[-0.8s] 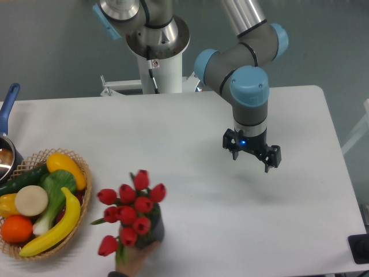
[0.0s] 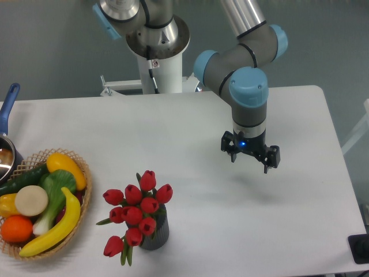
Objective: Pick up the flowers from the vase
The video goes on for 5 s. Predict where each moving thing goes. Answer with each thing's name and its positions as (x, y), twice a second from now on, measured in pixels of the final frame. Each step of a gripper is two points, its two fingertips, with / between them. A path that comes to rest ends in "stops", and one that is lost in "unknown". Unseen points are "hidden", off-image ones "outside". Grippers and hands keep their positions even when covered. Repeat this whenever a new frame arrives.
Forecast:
red tulip bouquet: (137, 215) (137, 215) (137, 215) (137, 215) (137, 215) (137, 215) (137, 216) (138, 217) (142, 212) (145, 207) (157, 200)
gripper: (266, 170)/(236, 160) (261, 175)/(231, 164) (250, 186)/(219, 178) (239, 192)/(207, 183) (190, 204)/(158, 186) (176, 208)/(146, 184) (162, 224)/(134, 197) (147, 220)/(142, 214) (152, 213)/(149, 210) (152, 204)/(150, 202) (162, 199)/(158, 197)

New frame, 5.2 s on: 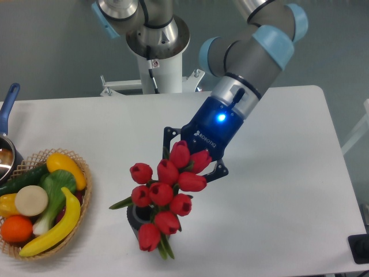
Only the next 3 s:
red tulip bouquet: (164, 196) (184, 182) (210, 164) (250, 157) (291, 170) (299, 174) (292, 183)
gripper: (168, 194)/(165, 192) (177, 186)/(173, 183) (201, 167)/(198, 164) (248, 156)/(246, 155) (291, 171)/(291, 171) (307, 161)/(307, 161) (298, 167)/(297, 166)

